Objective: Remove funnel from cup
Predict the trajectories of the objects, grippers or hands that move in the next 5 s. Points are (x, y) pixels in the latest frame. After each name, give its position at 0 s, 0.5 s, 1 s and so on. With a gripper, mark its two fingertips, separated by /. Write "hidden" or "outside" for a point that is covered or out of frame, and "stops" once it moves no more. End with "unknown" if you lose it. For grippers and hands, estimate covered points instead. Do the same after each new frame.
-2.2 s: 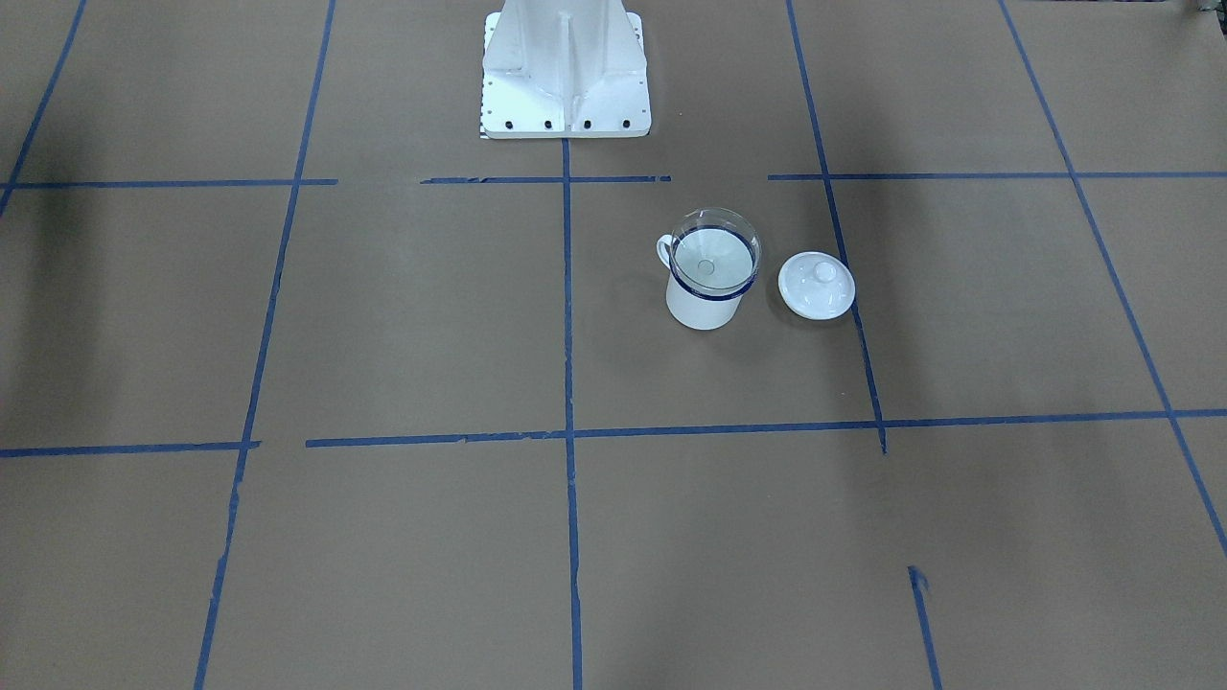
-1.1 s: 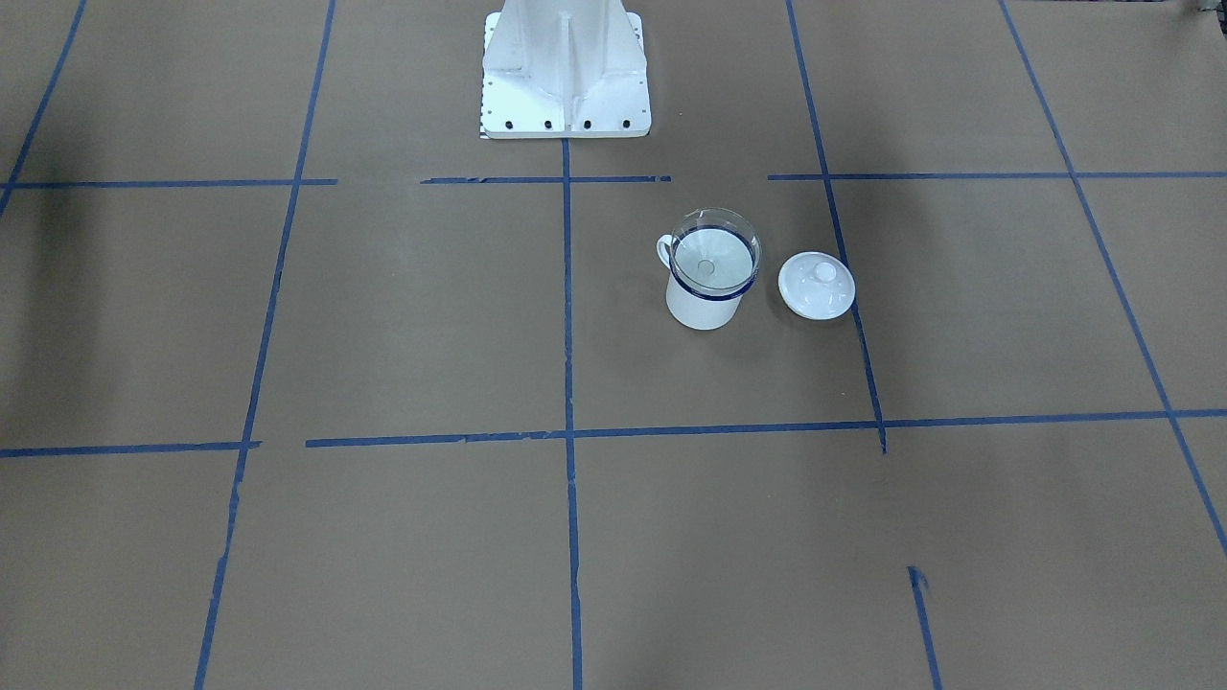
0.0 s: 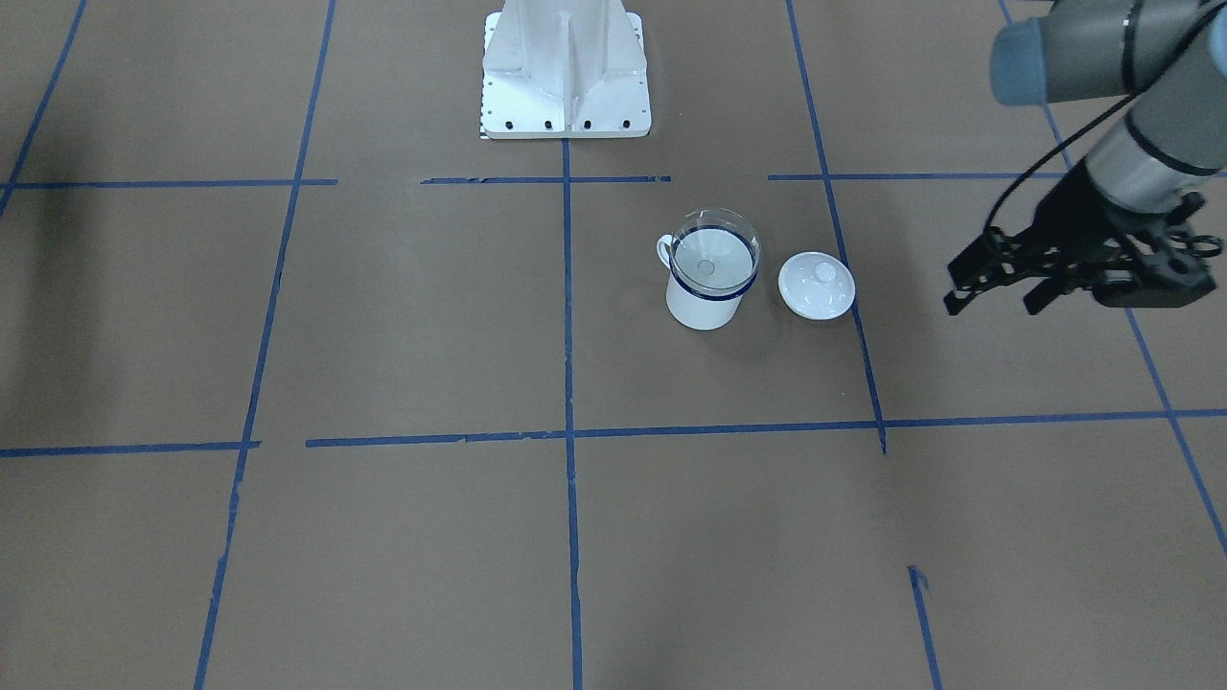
clear funnel: (715, 251) (715, 251) (715, 251) (715, 251) (715, 251) (718, 236) (754, 281) (797, 352) (821, 478) (830, 546) (823, 550)
robot's left gripper: (1028, 310)/(955, 309) (807, 278)/(738, 291) (712, 265)/(646, 283) (697, 264)/(643, 279) (687, 266)/(659, 274) (678, 252)/(675, 252) (710, 244)/(707, 245) (757, 373)/(755, 375) (811, 526)/(810, 528) (830, 571)/(829, 573) (821, 566)/(820, 569)

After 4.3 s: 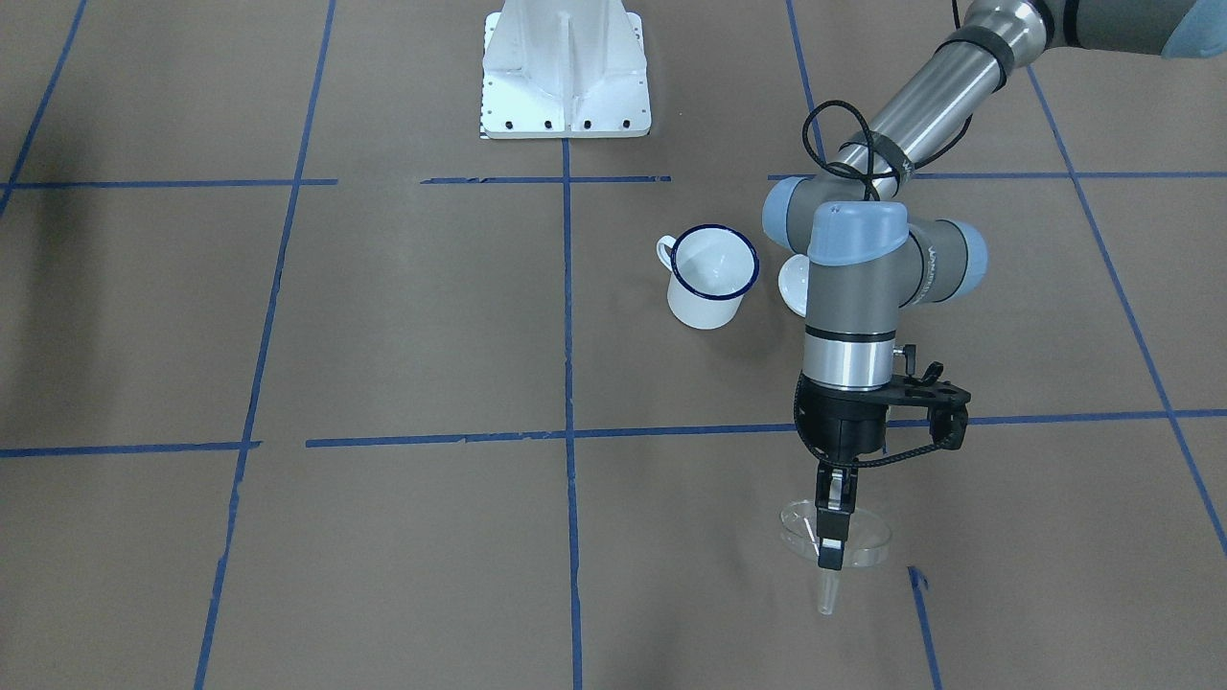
robot's left gripper: (830, 561)/(830, 563) (826, 570)/(826, 572) (819, 557)/(816, 566) (822, 493)/(798, 521) (867, 377)/(811, 401) (938, 303)/(869, 319) (912, 287)/(847, 298) (865, 273)/(805, 282) (857, 276)/(803, 284) (851, 277)/(797, 284) (845, 276)/(793, 281)

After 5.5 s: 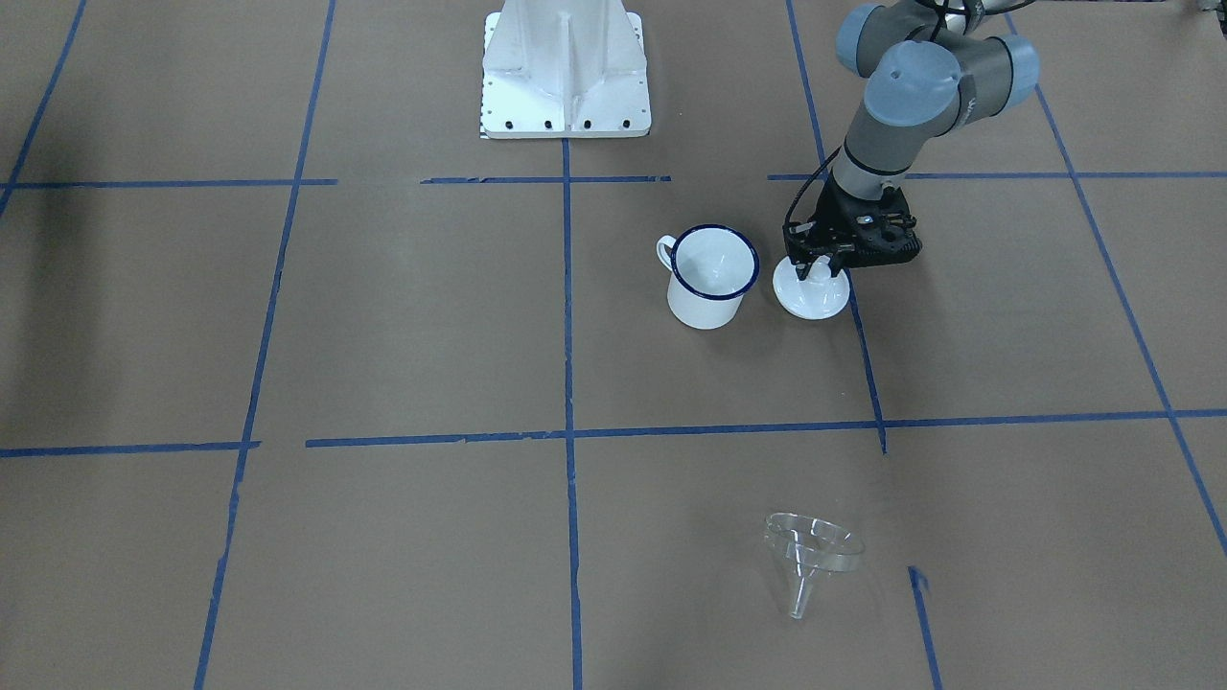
white round lid: (811, 286) (816, 267) (822, 248) (800, 244) (753, 253) (721, 259) stops
robot's left gripper: (828, 274)/(798, 277) (825, 268)/(802, 270) (857, 237)/(833, 240) (802, 223)/(777, 227) (751, 246)/(726, 253) (734, 241)/(709, 247) (731, 239)/(707, 245) (733, 242)/(708, 249) (732, 243)/(707, 249) (754, 236)/(701, 247) (962, 274)/(882, 272)

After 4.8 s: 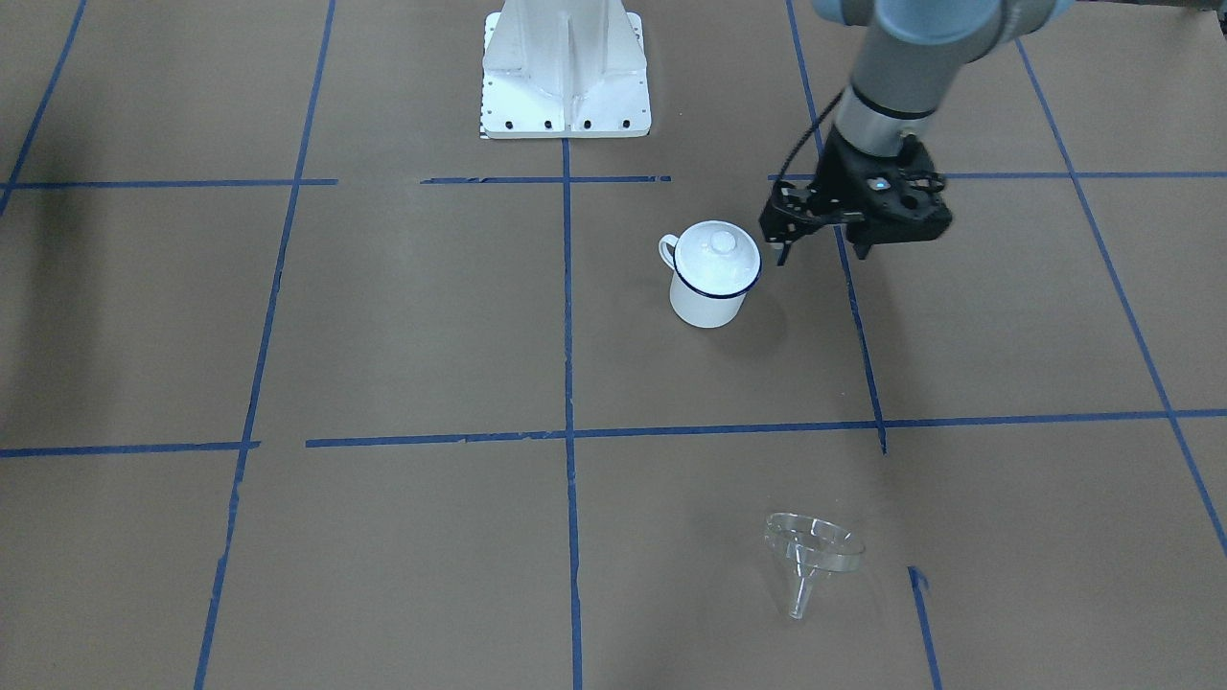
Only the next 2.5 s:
robot's left gripper: (848, 257)/(775, 262) (1162, 267)/(1077, 261) outside outside stops

